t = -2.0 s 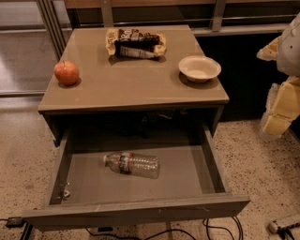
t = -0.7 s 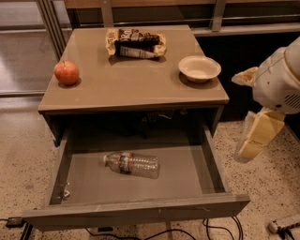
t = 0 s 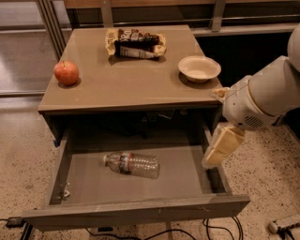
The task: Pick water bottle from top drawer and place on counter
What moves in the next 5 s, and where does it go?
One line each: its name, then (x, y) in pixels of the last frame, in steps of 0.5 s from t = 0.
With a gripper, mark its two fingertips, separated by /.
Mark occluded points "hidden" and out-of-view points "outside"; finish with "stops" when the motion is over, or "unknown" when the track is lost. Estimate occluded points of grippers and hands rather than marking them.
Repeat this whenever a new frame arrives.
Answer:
robot gripper with yellow fingers: (206, 165)/(211, 94) (192, 159)/(202, 90) (184, 163)/(195, 93) (169, 172)/(180, 108) (154, 181)/(166, 122) (141, 184)/(156, 130) (134, 175)/(154, 125) (132, 177)/(152, 126) (131, 182)/(150, 134) (132, 186)/(149, 141) (132, 184)/(147, 146)

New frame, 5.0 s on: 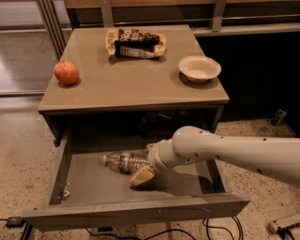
clear plastic water bottle: (133, 165) (131, 164) (131, 163) (131, 160) (135, 147) (141, 128) (144, 103) (145, 81) (144, 75) (140, 72) (137, 70)
robot gripper with yellow fingers: (132, 184)/(147, 146) (131, 176)/(143, 152) (131, 175)/(143, 153) (132, 172)/(142, 151) (139, 159)/(148, 139) (147, 140)/(155, 119) (153, 116)/(160, 92) (155, 95)/(162, 69) (155, 89)/(162, 63) (150, 85)/(156, 60) (146, 82)/(152, 59)

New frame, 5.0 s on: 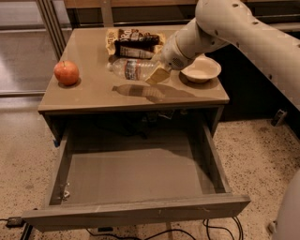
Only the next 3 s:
robot gripper with yellow fingers: (146, 82)/(152, 59) (145, 79)/(151, 57) (143, 80)/(151, 58) (142, 82)/(151, 60) (142, 82)/(151, 60) (143, 85)/(153, 56) (144, 94)/(156, 48)

